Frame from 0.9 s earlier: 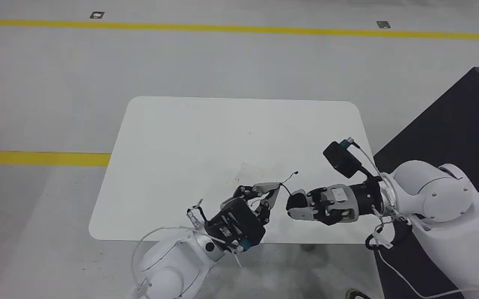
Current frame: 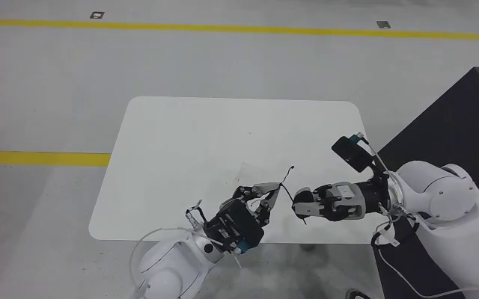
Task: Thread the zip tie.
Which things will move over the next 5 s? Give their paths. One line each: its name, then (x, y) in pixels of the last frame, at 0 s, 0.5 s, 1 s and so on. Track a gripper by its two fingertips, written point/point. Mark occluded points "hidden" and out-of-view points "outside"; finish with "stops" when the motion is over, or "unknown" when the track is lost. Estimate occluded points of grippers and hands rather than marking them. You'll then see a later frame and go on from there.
black zip tie: (289, 194) (294, 196) (300, 198) (303, 199) (310, 202) (327, 209) (329, 210) (317, 162) (290, 159) (270, 169) (256, 166)
robot's left gripper: (279, 182)/(280, 183) (275, 179)/(276, 180) (275, 180)/(275, 180) (279, 182)/(279, 183) (261, 166)/(287, 201) (224, 154)/(264, 191) (212, 149)/(256, 184) (187, 140)/(240, 166) (194, 143)/(245, 171) stops
robot's right gripper: (291, 210)/(291, 209) (299, 214)/(299, 214) (310, 212)/(310, 212) (310, 209)/(309, 209) (307, 209)/(307, 209) (339, 220)/(338, 220) (337, 221)/(336, 221) (331, 159)/(330, 159) (286, 160)/(285, 160) (268, 170)/(268, 170) (255, 169)/(255, 169)

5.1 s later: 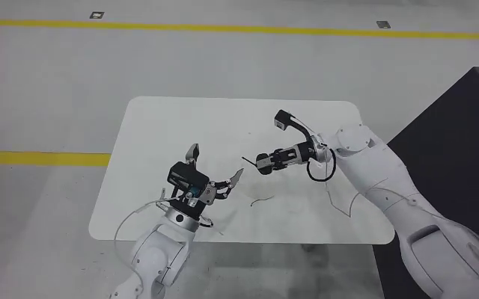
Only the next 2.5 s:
black zip tie: (254, 164) (253, 164) (254, 177) (251, 184) (248, 188) (248, 188)
robot's right gripper: (254, 167)/(254, 167) (254, 167)/(254, 167) (252, 176)/(252, 176) (248, 155)/(261, 163) (251, 148)/(267, 148) (251, 148)/(267, 148)

